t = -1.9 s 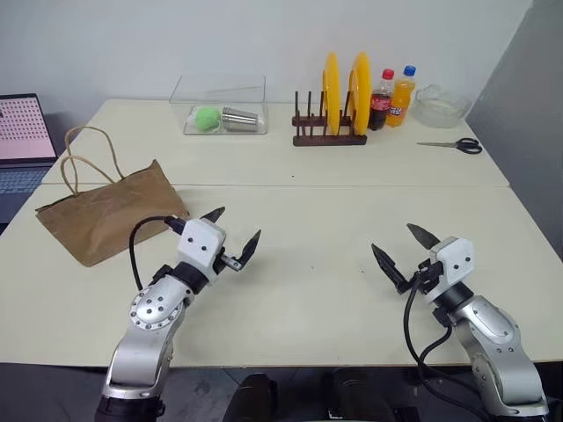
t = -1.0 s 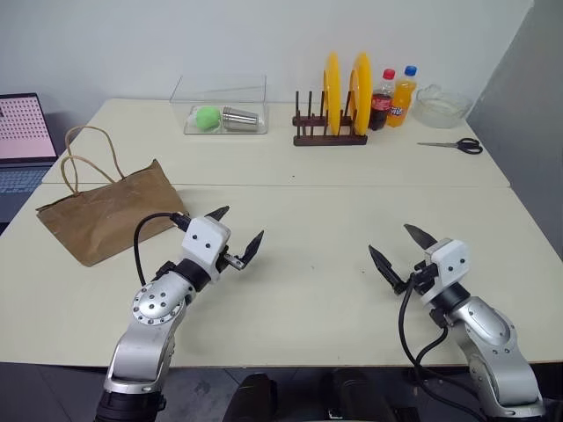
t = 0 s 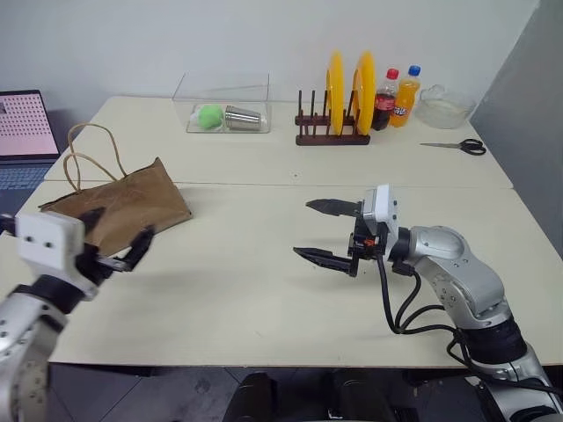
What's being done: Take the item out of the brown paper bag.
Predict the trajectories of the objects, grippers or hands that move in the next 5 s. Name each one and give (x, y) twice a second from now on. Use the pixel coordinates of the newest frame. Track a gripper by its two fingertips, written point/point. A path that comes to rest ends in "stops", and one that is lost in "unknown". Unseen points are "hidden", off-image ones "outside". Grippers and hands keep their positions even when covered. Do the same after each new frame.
brown paper bag: (111, 209) (111, 209) (111, 209) (111, 207) (138, 180) (240, 160) (286, 168) (290, 170) (288, 171) (282, 174) (274, 184)
left gripper: (105, 207)/(154, 226) (8, 175)/(61, 187) (52, 153)/(93, 167) (85, 139)/(97, 146) (150, 101)/(151, 105) (249, 77)/(250, 81) (314, 89)/(315, 94) (321, 91)/(322, 96) (315, 102)/(316, 106) (308, 103)/(309, 108) (295, 117)/(297, 122)
right gripper: (305, 204)/(293, 249) (301, 196)/(287, 238) (298, 193)/(284, 238) (309, 199)/(294, 243) (337, 201)/(317, 241) (371, 209)/(345, 242) (390, 220)/(360, 249) (394, 221)/(362, 250) (388, 218)/(358, 249) (379, 215)/(350, 248) (374, 213)/(346, 247)

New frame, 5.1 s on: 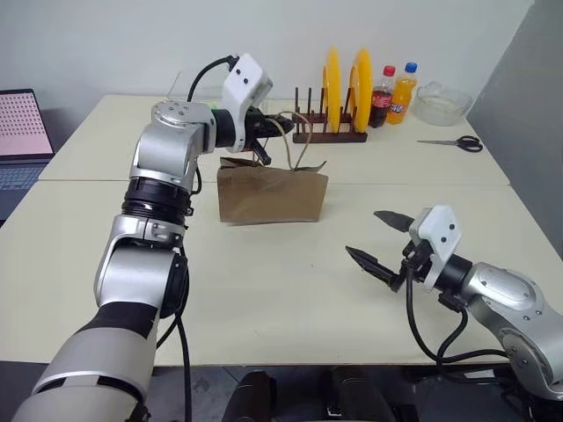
brown paper bag: (272, 186) (266, 189) (265, 190) (265, 190) (265, 190) (261, 196) (262, 244) (271, 248) stops
left gripper: (292, 121)/(294, 126) (272, 125)/(283, 142) (238, 155)/(256, 183) (195, 200)/(235, 229) (213, 230)/(252, 260) (223, 234)/(260, 267) (216, 274)/(246, 313) (228, 243)/(245, 293) (265, 265)/(254, 313) (280, 275)/(267, 320) (288, 280)/(273, 317)
right gripper: (373, 213)/(345, 246) (366, 211)/(338, 245) (353, 200)/(329, 237) (332, 150)/(318, 172) (302, 129)/(299, 135) (289, 170)/(288, 174) (289, 217)/(289, 222) (320, 219)/(319, 222) (325, 275)/(323, 289) (330, 272)/(326, 315) (334, 273)/(328, 321)

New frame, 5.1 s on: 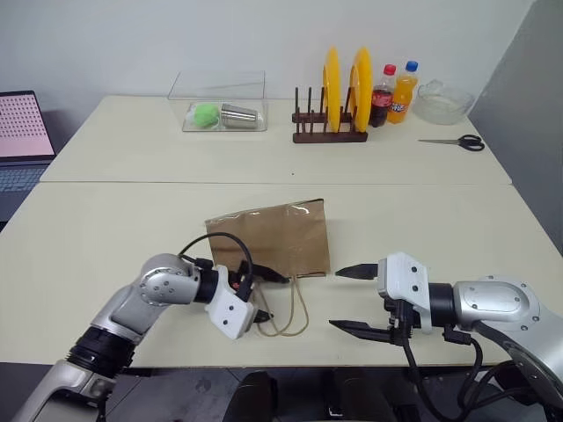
brown paper bag: (271, 248) (270, 240) (268, 231) (269, 227) (270, 223) (271, 220) stops
left gripper: (289, 280)/(274, 316) (295, 262)/(289, 277) (292, 232)/(293, 235) (290, 222)/(291, 226) (290, 211)/(291, 215) (291, 192)/(292, 196) (293, 165)/(294, 169) (295, 149)/(296, 153) (292, 144)/(293, 149) (292, 141)/(293, 145) (295, 140)/(296, 145)
right gripper: (334, 273)/(329, 321) (328, 273)/(325, 321) (312, 271)/(315, 319) (293, 276)/(296, 305) (281, 283)/(282, 290) (282, 283)/(285, 294) (287, 280)/(291, 303) (296, 266)/(300, 296) (283, 226)/(280, 252) (281, 209)/(278, 242) (279, 209)/(279, 237)

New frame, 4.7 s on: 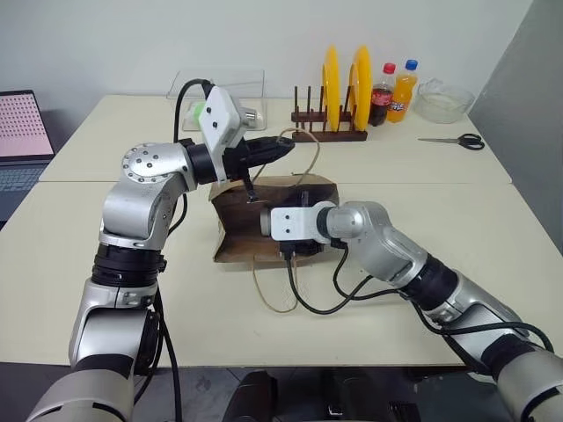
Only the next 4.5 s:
brown paper bag: (274, 219) (272, 215) (267, 212) (263, 209) (261, 207) (261, 206) (260, 206) (260, 206) (261, 203) (261, 201)
white bottle with blue label: (286, 222) (278, 221) (271, 217) (265, 216) (276, 204) (329, 189) (391, 205) stops
left gripper: (294, 141)/(295, 145) (296, 140)/(297, 144) (287, 143)/(287, 146) (279, 144)/(280, 147) (276, 146)/(277, 150) (277, 150)/(278, 154) (279, 149)/(280, 154) (280, 149)/(281, 154) (268, 140)/(276, 158) (256, 131)/(272, 163)
right gripper: (281, 209)/(279, 240) (277, 208)/(279, 235) (271, 205)/(274, 231) (267, 202)/(272, 231) (282, 186)/(287, 222) (337, 171)/(338, 209) (398, 192)/(393, 219) (398, 186)/(393, 221) (368, 191)/(354, 229) (339, 196)/(315, 237)

